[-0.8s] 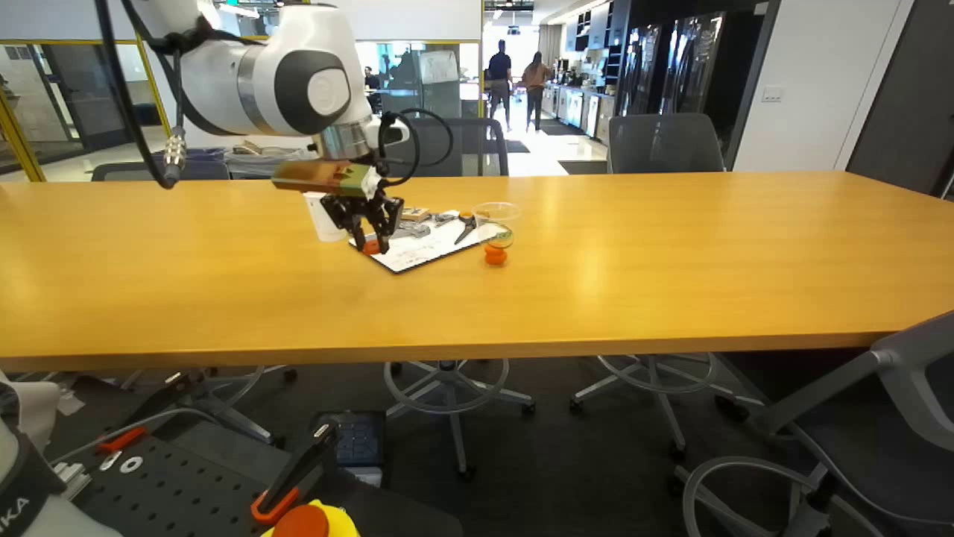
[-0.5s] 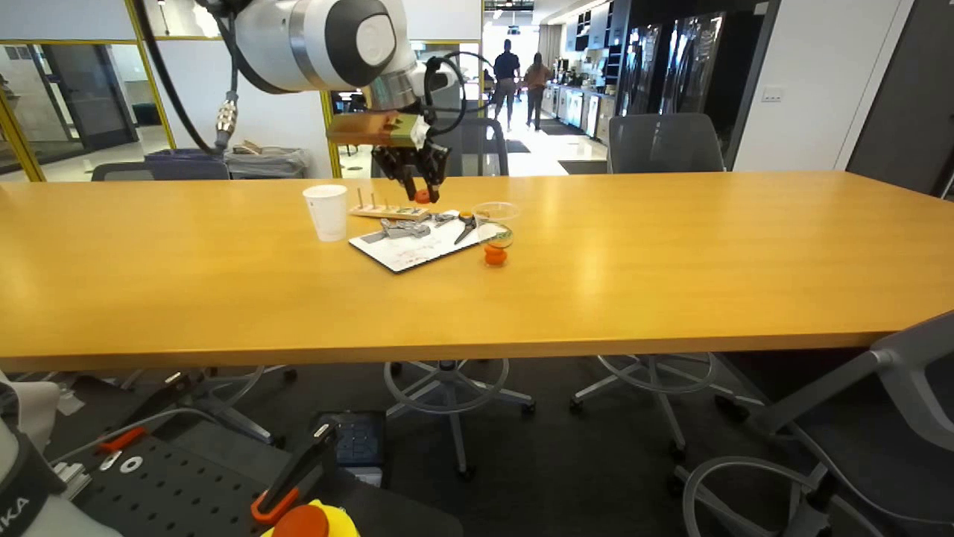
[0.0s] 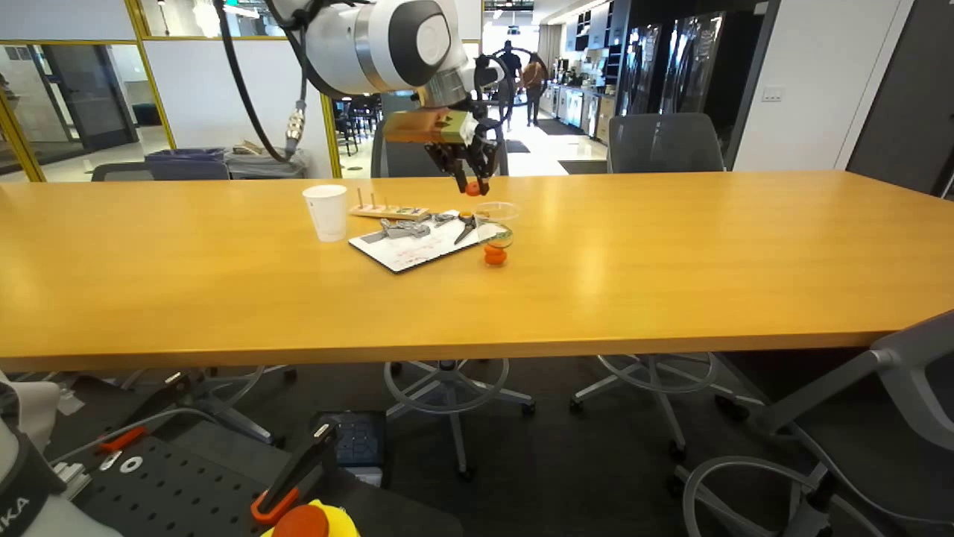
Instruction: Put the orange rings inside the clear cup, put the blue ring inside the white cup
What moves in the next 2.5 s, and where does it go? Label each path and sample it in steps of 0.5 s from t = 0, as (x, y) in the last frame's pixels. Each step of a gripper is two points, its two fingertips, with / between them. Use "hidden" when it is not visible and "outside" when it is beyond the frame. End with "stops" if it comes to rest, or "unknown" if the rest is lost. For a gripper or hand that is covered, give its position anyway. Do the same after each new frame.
orange ring: (474, 189) (495, 206) (493, 233) (490, 251) stops
gripper: (484, 193)/(466, 191) (506, 211)/(489, 209) (517, 211)/(491, 209) (510, 191)/(469, 190) (459, 152)/(409, 155) (398, 130)/(326, 134)

